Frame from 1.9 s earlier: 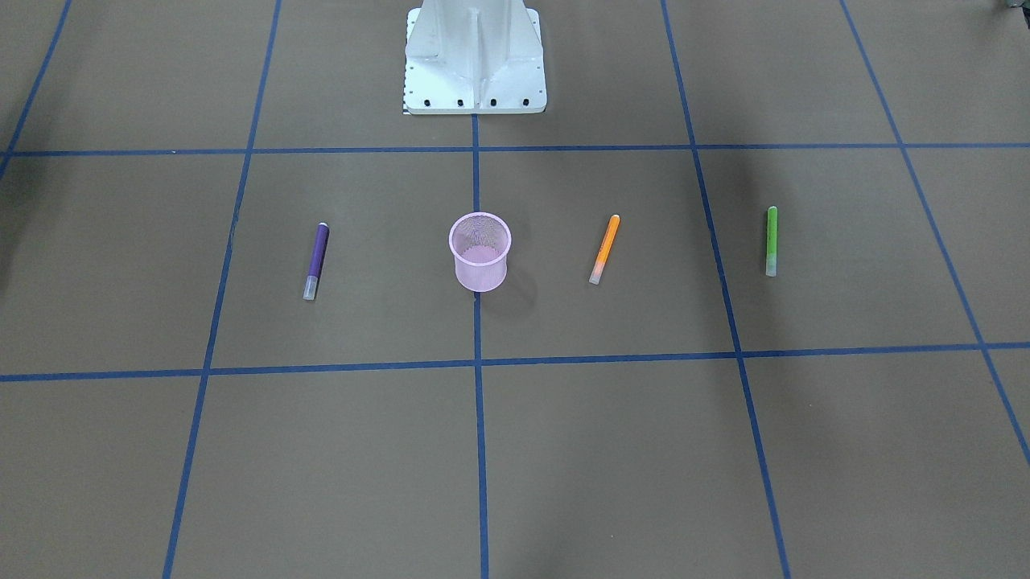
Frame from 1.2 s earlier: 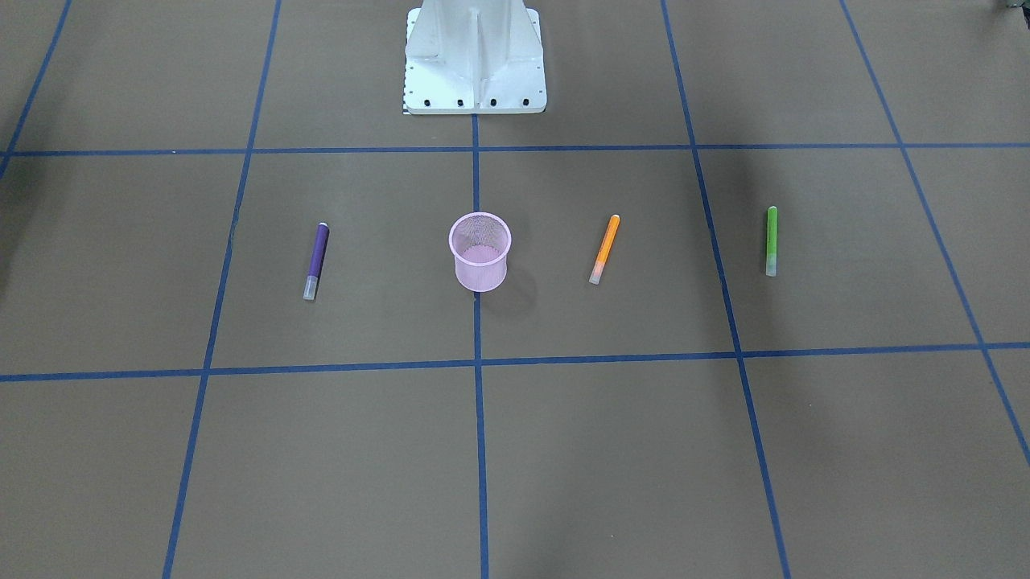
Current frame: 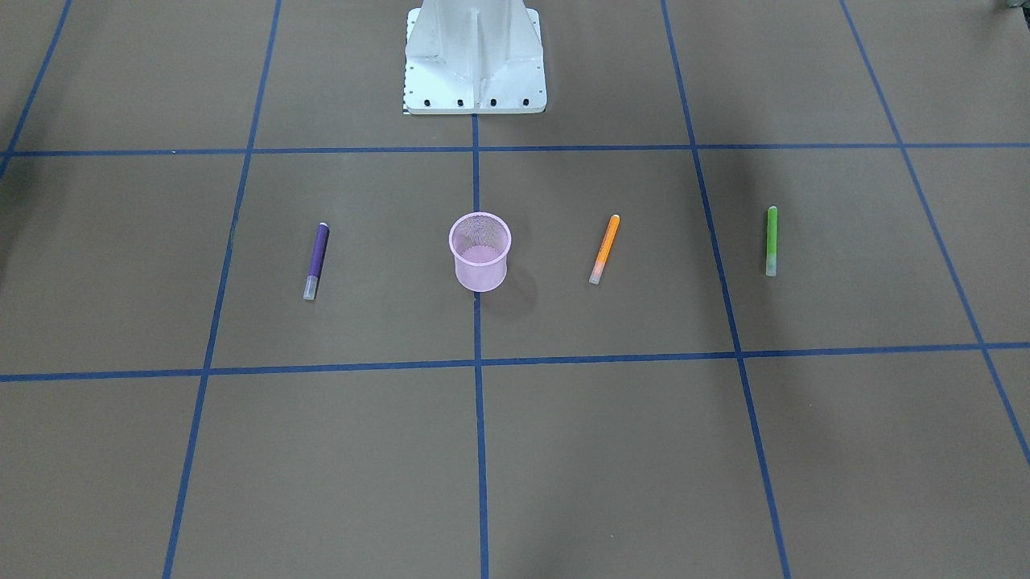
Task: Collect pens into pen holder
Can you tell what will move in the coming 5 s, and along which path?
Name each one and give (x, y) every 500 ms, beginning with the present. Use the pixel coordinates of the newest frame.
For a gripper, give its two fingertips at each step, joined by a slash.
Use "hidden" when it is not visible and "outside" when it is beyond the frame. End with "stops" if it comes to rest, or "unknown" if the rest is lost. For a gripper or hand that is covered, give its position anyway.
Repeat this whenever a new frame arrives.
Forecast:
yellow pen: hidden hidden hidden hidden hidden hidden hidden hidden hidden (132, 300) (295, 263)
robot's left gripper: outside outside outside outside outside outside outside outside outside outside/(1015, 249) (1021, 292)/(952, 261)
robot's right gripper: outside outside outside outside outside outside outside outside outside (138, 326)/(122, 334) (362, 271)/(349, 278)

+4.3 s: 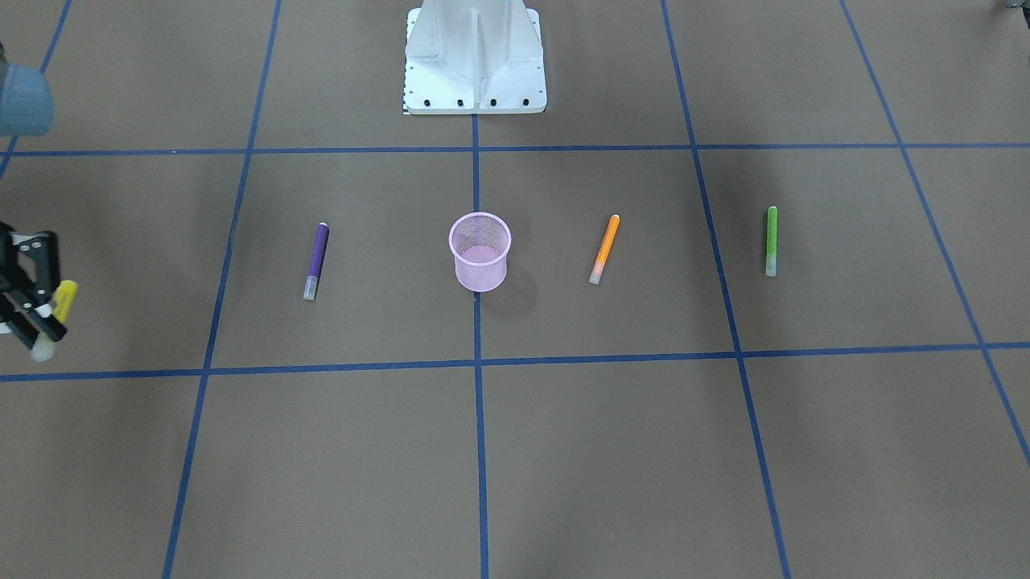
yellow pen: (55, 318) (217, 281) (370, 246) (414, 242) (457, 238) (482, 241) (476, 251) stops
robot's left gripper: outside outside/(978, 256) (1001, 295)/(934, 264) (989, 297)/(923, 266) (987, 298)/(922, 266) (986, 298)/(921, 267) (954, 298)/(891, 273) (877, 297)/(818, 282) (825, 279)/(772, 265) (799, 273)/(759, 261) (783, 270)/(760, 263)
robot's right gripper: (39, 347)/(23, 354) (258, 302)/(244, 309) (428, 246)/(416, 252) (474, 235)/(463, 241) (492, 238)/(481, 243) (514, 219)/(469, 240) (493, 248)/(431, 278) (356, 315)/(285, 338) (184, 327)/(103, 357) (107, 329)/(22, 362) (87, 328)/(1, 361)

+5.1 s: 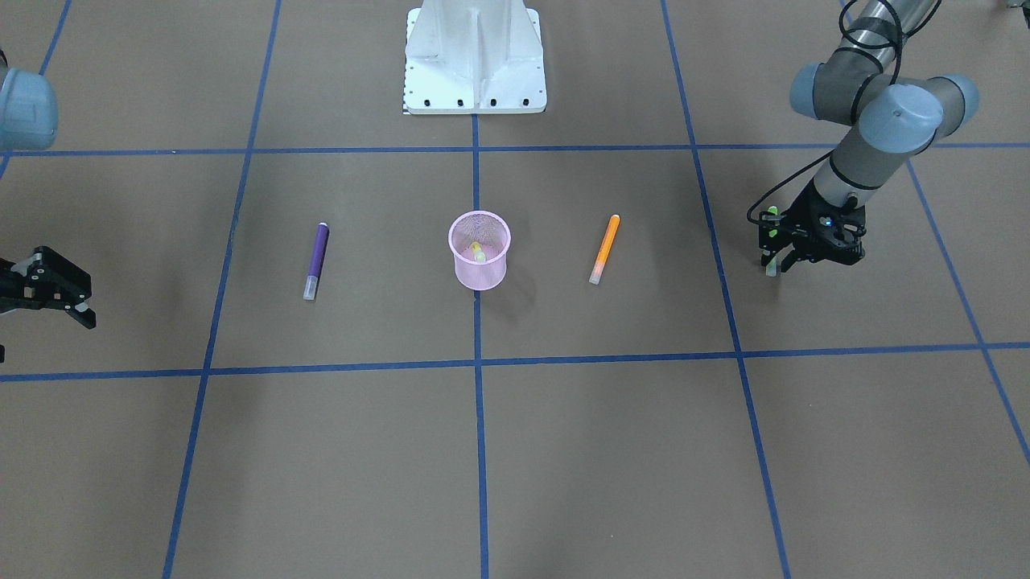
green pen: (771, 241) (772, 241) (772, 241) (740, 236) (677, 225) (615, 214) (562, 215) (518, 226) (487, 235) (484, 243) (482, 250)
robot's left gripper: (782, 270)/(760, 263) (779, 269)/(761, 263) (775, 268)/(762, 264) (765, 262)/(756, 259) (711, 256)/(701, 251) (631, 244)/(621, 235) (518, 224)/(509, 213) (486, 245)/(478, 235) (481, 243)/(471, 229) (501, 244)/(461, 191) (568, 251)/(519, 207)
robot's right gripper: (85, 328)/outside (83, 328)/outside (83, 328)/outside (78, 328)/outside (66, 326)/outside (65, 327)/outside (66, 328)/outside (67, 328)/outside (68, 329)/outside (81, 331)/outside (153, 320)/(71, 340)

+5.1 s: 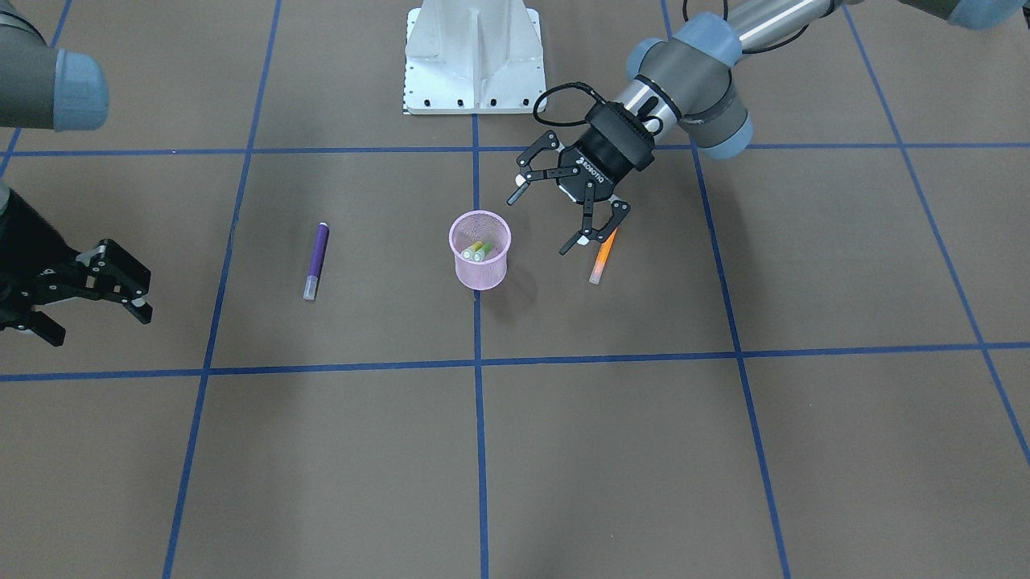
purple pen: (315, 261) (315, 261) (315, 261) (315, 261) (315, 261) (315, 261) (317, 261) (322, 260) (346, 257) (371, 254) (405, 246)
robot's left gripper: (583, 250)/(532, 208) (696, 238)/(635, 207) (778, 231)/(717, 206) (798, 230)/(736, 207) (797, 229)/(735, 206) (799, 230)/(736, 207) (801, 231)/(738, 209) (802, 231)/(739, 209) (803, 232)/(740, 210) (800, 236)/(738, 215) (799, 242)/(737, 222)
robot's right gripper: (167, 317)/(85, 334) (255, 302)/(183, 308) (293, 289)/(229, 288) (318, 280)/(262, 275) (328, 278)/(283, 275) (327, 277)/(296, 275) (323, 278)/(301, 276) (318, 277)/(308, 277) (322, 279)/(311, 279) (350, 285)/(338, 286) (412, 253)/(400, 254)

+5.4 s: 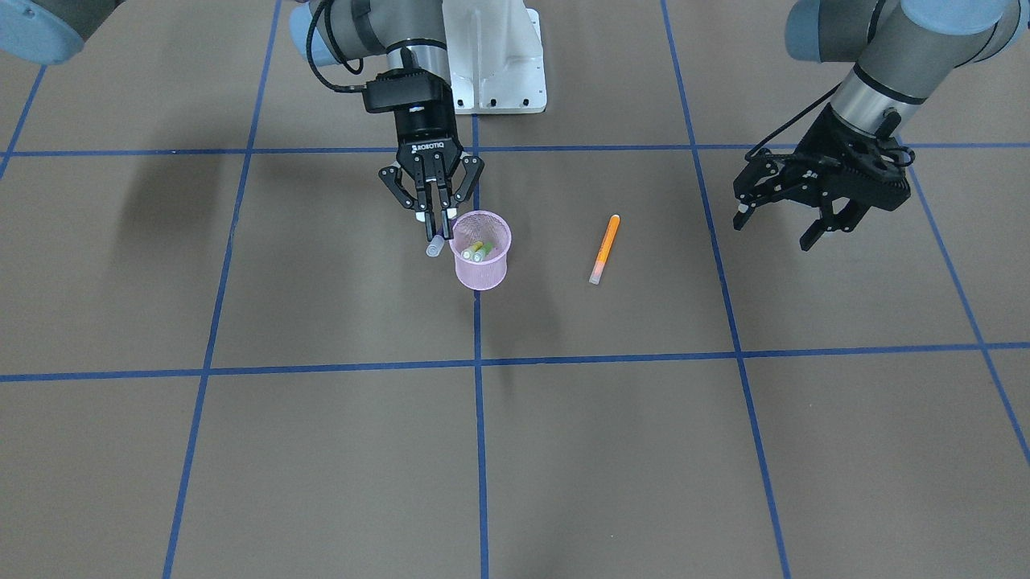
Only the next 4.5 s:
purple pen: (441, 235) (454, 237) (467, 240) stops
robot's left gripper: (799, 247)/(737, 227) (798, 249)/(736, 230) (796, 250)/(734, 230) (737, 252)/(678, 227) (683, 251)/(627, 227) (638, 258)/(587, 242) (620, 266)/(575, 252) (612, 272)/(584, 263) (606, 272)/(589, 266) (600, 268)/(591, 265)
robot's right gripper: (444, 247)/(432, 248) (464, 251)/(452, 252) (486, 240)/(434, 245) (468, 266)/(402, 273) (352, 316)/(279, 318) (226, 325)/(147, 336) (132, 320)/(49, 340) (96, 322)/(11, 344) (87, 321)/(2, 344) (86, 321)/(1, 344)

